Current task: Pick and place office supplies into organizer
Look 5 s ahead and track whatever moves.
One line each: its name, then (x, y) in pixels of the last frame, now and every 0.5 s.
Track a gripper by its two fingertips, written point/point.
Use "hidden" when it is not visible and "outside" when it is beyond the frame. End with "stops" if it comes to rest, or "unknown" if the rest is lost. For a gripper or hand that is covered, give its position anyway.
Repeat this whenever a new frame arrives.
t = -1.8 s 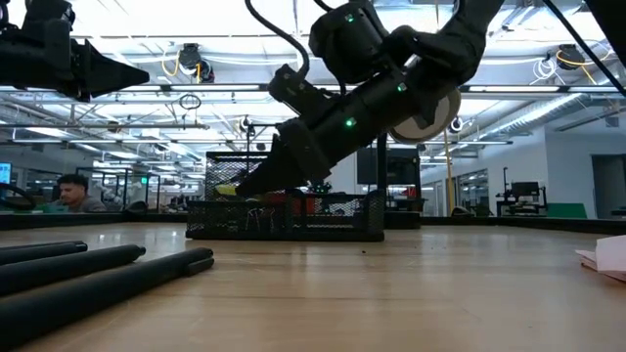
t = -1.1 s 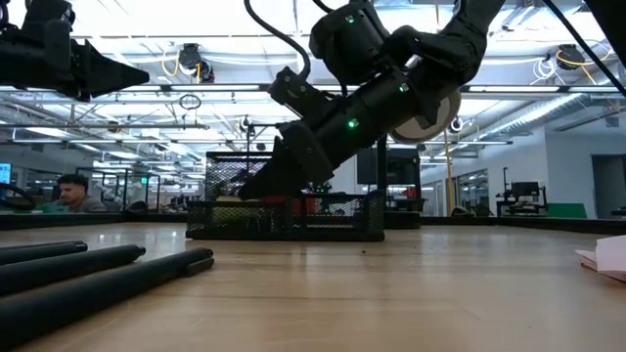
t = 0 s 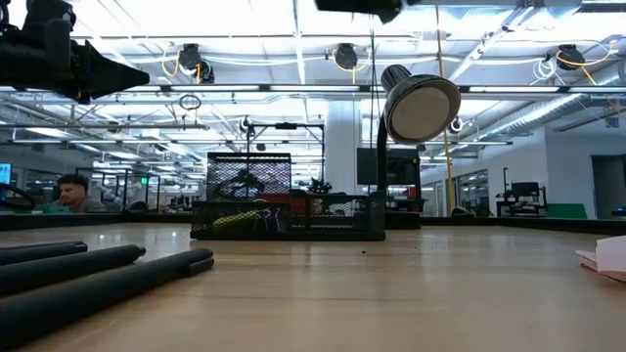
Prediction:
robot's left gripper: (149, 78)/(149, 77) (149, 77)/(149, 76) (150, 84)/(149, 81) (177, 51)/(177, 48) (112, 41)/(115, 36) outside outside/(5, 176) outside outside/(11, 201) outside outside
robot's right gripper: (319, 4)/(319, 8) (372, 108)/(372, 109) (353, 117)/(353, 117) (358, 121)/(358, 121) (388, 97)/(388, 97) (394, 95)/(393, 95) (391, 72)/(391, 72) stops

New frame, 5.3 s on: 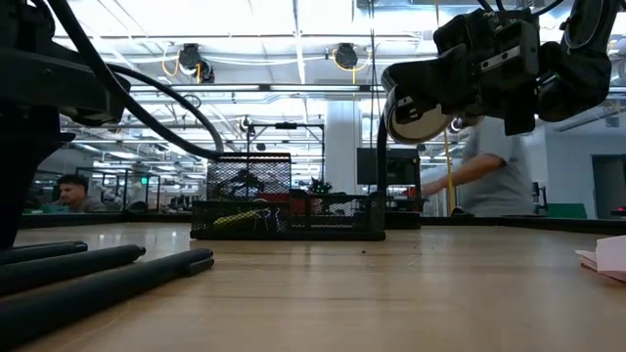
orange pencil: hidden hidden hidden hidden (54, 228) (108, 138) (241, 48) (298, 56) (296, 94) (284, 132) (267, 150)
robot's left gripper: outside outside outside (35, 273)/(40, 274) (95, 226)/(98, 226) (192, 113)/(195, 112) outside (335, 13)/(336, 11) (329, 65)/(329, 63) (312, 101)/(312, 99) (289, 119)/(289, 118)

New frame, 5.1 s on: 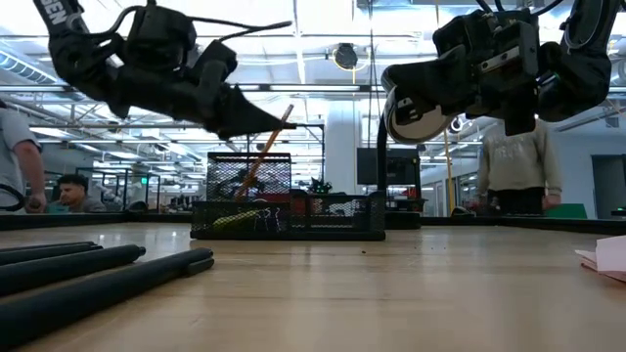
yellow highlighter: (240, 217) (240, 217) (235, 217) (226, 217) stops
black mesh desk organizer: (285, 203) (285, 203) (279, 203) (269, 202) stops
orange pencil: (263, 154) (259, 159) (257, 161) (255, 166) stops
robot's left gripper: (283, 126)/(284, 125) (279, 132)/(280, 132) (278, 139)/(278, 138) (278, 138)/(278, 134) (291, 102)/(295, 97) (23, 85)/(28, 69) outside outside outside outside outside

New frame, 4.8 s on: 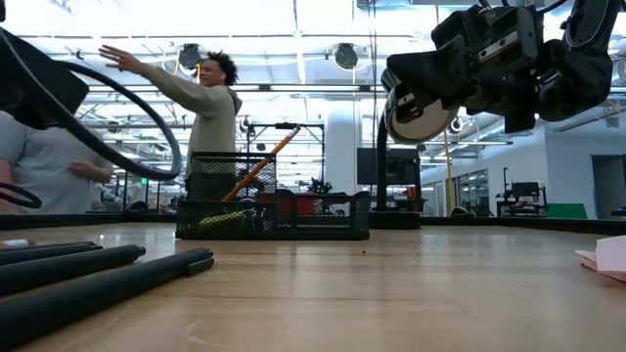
orange pencil: (12, 244) (27, 245) (28, 245) (29, 245) (40, 246) (53, 246) (83, 215) (208, 68) (277, 63) (271, 121) (254, 154)
robot's left gripper: outside outside outside (13, 268)/(28, 280) (30, 273)/(39, 280) (88, 268)/(90, 270) (163, 208)/(165, 209) (266, 27)/(267, 26) outside (302, 84)/(302, 84) (274, 123)/(274, 122)

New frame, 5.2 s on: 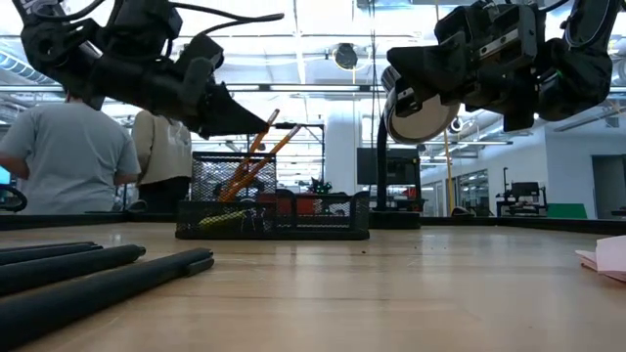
yellow highlighter: (226, 217) (226, 217) (201, 217) stops
black mesh desk organizer: (269, 202) (269, 202) (246, 201) stops
orange pencil: (258, 167) (258, 167) (236, 167) stops
orange pencil: (248, 157) (247, 157) (236, 165) stops
black pen: (44, 247) (44, 247) (44, 247) (44, 247) (44, 247) (44, 247) (44, 247) (44, 247) (44, 247) (44, 247) (68, 214)
robot's left gripper: (269, 127)/(270, 126) (269, 128)/(269, 127) (264, 143)/(264, 142) (265, 140)/(267, 136) (268, 125)/(273, 125) (192, 62)/(196, 47) (15, 226)/(0, 233) (52, 229)/(54, 229) (67, 228)/(69, 228) (22, 288)/(18, 303) outside
robot's right gripper: (389, 54)/(388, 54) (388, 54)/(387, 54) (388, 53)/(387, 53) (388, 53)/(387, 53) (388, 53)/(388, 53) (388, 61)/(388, 61) (388, 62)/(388, 62) (385, 67)/(385, 67) stops

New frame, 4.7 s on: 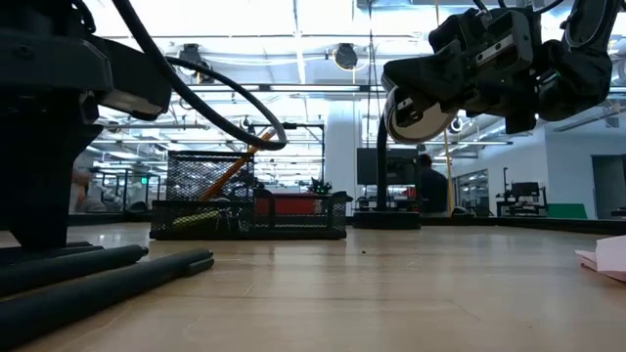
black pen: (44, 247) (84, 192) (125, 136) (165, 80) (215, 57) (252, 65) (230, 131) (229, 166) stops
robot's left gripper: outside outside (61, 268)/(60, 270) (207, 58)/(208, 57) (218, 5)/(219, 5) (272, 41)/(272, 40) (247, 111)/(247, 110) (247, 151)/(248, 151) (249, 150)/(251, 148) (268, 97)/(273, 93) (182, 97)/(181, 81)
robot's right gripper: (386, 67)/(385, 67) (385, 68)/(385, 68) (385, 68)/(385, 68) (385, 68)/(385, 69) (385, 68)/(385, 69) (381, 70)/(381, 70) (381, 70)/(381, 70) (381, 63)/(380, 63) (381, 65)/(380, 65) (381, 64)/(381, 65) (381, 79)/(381, 80)

